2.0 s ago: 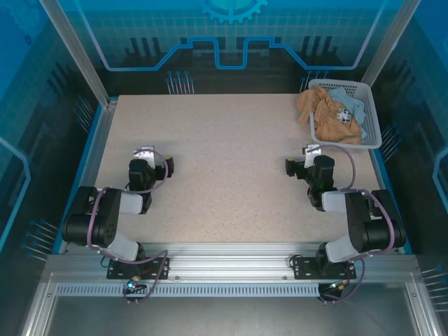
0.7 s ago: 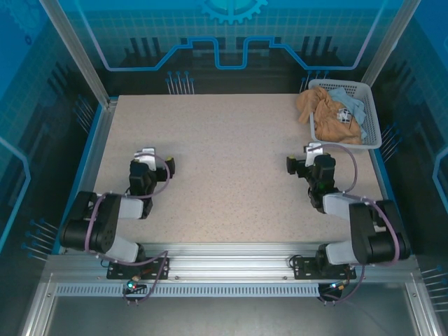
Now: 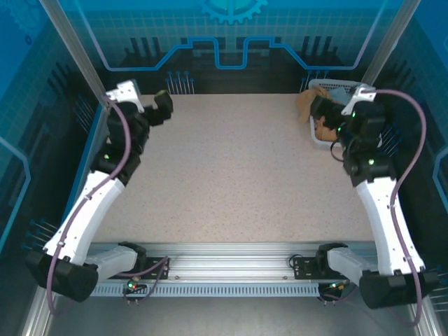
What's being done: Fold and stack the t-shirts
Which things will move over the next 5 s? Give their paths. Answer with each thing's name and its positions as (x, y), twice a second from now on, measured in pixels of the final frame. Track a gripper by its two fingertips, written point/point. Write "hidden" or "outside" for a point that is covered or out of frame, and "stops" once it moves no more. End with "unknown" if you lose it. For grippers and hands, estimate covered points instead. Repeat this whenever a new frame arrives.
orange t-shirt: (327, 118) (327, 118) (327, 117) (325, 115) (322, 109) (295, 90) (260, 114) (225, 150) (204, 171) (201, 170) (193, 169)
robot's left gripper: (134, 103)/(162, 95) (189, 129)/(209, 121) (193, 133)/(211, 125) (193, 132)/(208, 124) (195, 132)/(209, 124) (184, 137)/(199, 129) (160, 141)/(178, 131) (163, 191)/(179, 181) (167, 224)/(181, 213) (177, 191)/(177, 190) (166, 161)/(166, 161)
robot's right gripper: (319, 99)/(346, 107) (339, 113)/(355, 125) (323, 122)/(334, 131) (324, 129)/(324, 129) (332, 100)/(332, 100) (304, 59)/(304, 60) (197, 134)/(206, 133) (239, 153)/(252, 155) (244, 170)/(256, 172) (241, 163)/(251, 165) (247, 162)/(251, 163)

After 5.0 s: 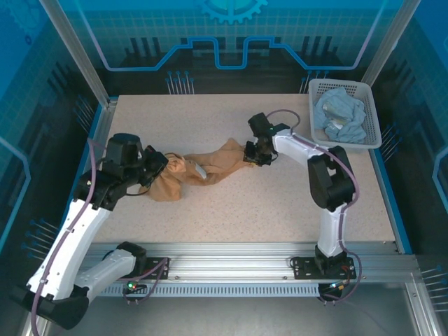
orange t-shirt: (193, 169) (184, 176) (183, 176) (185, 175) (201, 156) (202, 158) (215, 174) (214, 172) (214, 172) (197, 170) (203, 168)
robot's left gripper: (165, 161)/(166, 160) (165, 160)/(165, 160) (163, 162)/(163, 162) (160, 158)/(160, 158) (147, 131)/(148, 131) (143, 132)/(143, 132) (166, 145)/(166, 145) (165, 153)/(165, 153) (165, 157)/(165, 156) (156, 144)/(156, 144) (125, 123)/(125, 123)
robot's right gripper: (247, 162)/(251, 163) (232, 177)/(242, 180) (229, 169)/(236, 172) (239, 168)/(239, 168) (265, 125)/(266, 125) (287, 134)/(288, 135) (264, 150)/(277, 155) (237, 207)/(252, 202) (237, 209)/(237, 209) (258, 162)/(259, 162) (304, 127)/(305, 127)

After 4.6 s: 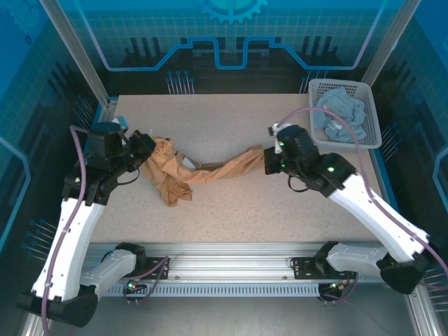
orange t-shirt: (193, 169) (206, 168) (218, 167) (230, 166) (230, 166) (231, 165) (235, 164) stops
robot's left gripper: (152, 141)/(152, 141) (121, 114)/(122, 114) (165, 101)/(173, 88) (170, 178)/(180, 167) (170, 199)/(180, 193) (160, 194)/(160, 193) (160, 185)/(166, 179) (178, 182)/(186, 178) (171, 183)/(172, 183) (157, 184)/(157, 184) (154, 176)/(164, 169)
robot's right gripper: (268, 153)/(268, 153) (310, 118)/(310, 118) (277, 91)/(287, 94) (268, 156)/(279, 160) (275, 193)/(287, 198) (285, 193)/(285, 193) (296, 190)/(296, 190) (296, 189)/(296, 189) (297, 190)/(297, 190) (297, 187)/(298, 187) (300, 186)/(300, 186)

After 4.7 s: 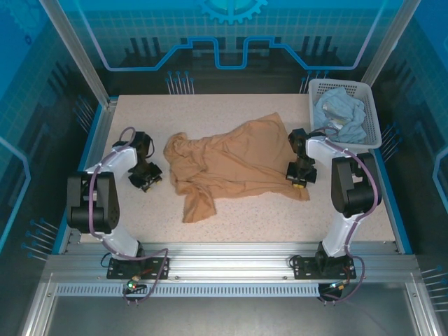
orange t-shirt: (233, 162) (235, 163) (236, 163) (236, 162) (228, 158) (223, 156) stops
robot's left gripper: (150, 188)/(156, 184) (170, 168)/(180, 162) (179, 171)/(179, 171) (174, 151)/(174, 150) (156, 105)/(157, 104) (162, 147)/(173, 138) (175, 190)/(180, 187) (156, 170)/(158, 169) (154, 177)/(166, 170) (164, 204)/(176, 196) (178, 209)/(188, 201)
robot's right gripper: (298, 186)/(298, 186) (300, 185)/(300, 185) (300, 185)/(300, 185) (300, 186)/(300, 186) (294, 181)/(294, 181) (290, 178)/(290, 178) (295, 180)/(296, 180) (295, 178)/(295, 178) (300, 188)/(310, 191) (299, 189)/(305, 192) (303, 190)/(304, 190)

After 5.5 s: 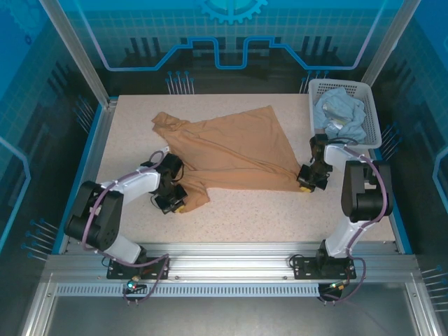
orange t-shirt: (224, 154) (224, 139) (225, 124) (224, 110) (218, 94) (212, 78) (208, 87) (223, 153) (228, 166) stops
robot's left gripper: (180, 209)/(180, 209) (165, 211)/(165, 211) (150, 102)/(150, 102) (100, 68)/(101, 68) (123, 18)/(123, 18) outside (155, 119)/(155, 118) (178, 216)/(178, 216) (182, 216)/(182, 216) (175, 216)/(180, 206) (168, 176)/(171, 171)
robot's right gripper: (304, 189)/(304, 190) (301, 181)/(301, 181) (308, 107)/(308, 107) (340, 83)/(340, 83) (309, 58)/(309, 58) (311, 16)/(312, 16) (294, 96)/(294, 96) (296, 176)/(296, 176) (309, 192)/(310, 192) (312, 197)/(319, 200) (298, 183)/(306, 186)

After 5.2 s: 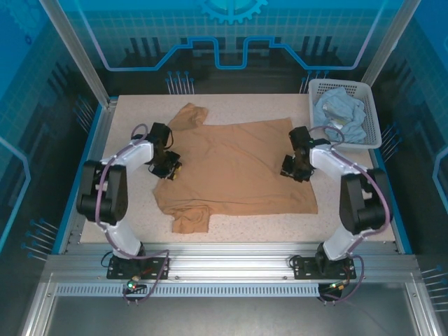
orange t-shirt: (229, 168) (225, 160) (223, 155) (223, 155) (223, 155) (222, 157) (221, 159) (224, 161) (226, 159) (227, 153) (227, 150)
robot's left gripper: (175, 176)/(178, 172) (175, 151)/(177, 148) (161, 156)/(169, 146) (166, 219)/(174, 209) (177, 218)/(177, 218) (174, 225)/(174, 224) (177, 228)/(177, 228) (177, 230)/(177, 230) (187, 179)/(188, 179) (185, 145)/(185, 145) (178, 143)/(179, 143)
robot's right gripper: (285, 175)/(292, 178) (274, 163)/(281, 166) (272, 155)/(284, 160) (285, 189)/(298, 196) (292, 196)/(302, 203) (295, 200)/(302, 205) (300, 201)/(301, 202) (305, 210)/(305, 210) (301, 192)/(301, 192) (298, 171)/(298, 171) (298, 165)/(298, 165)

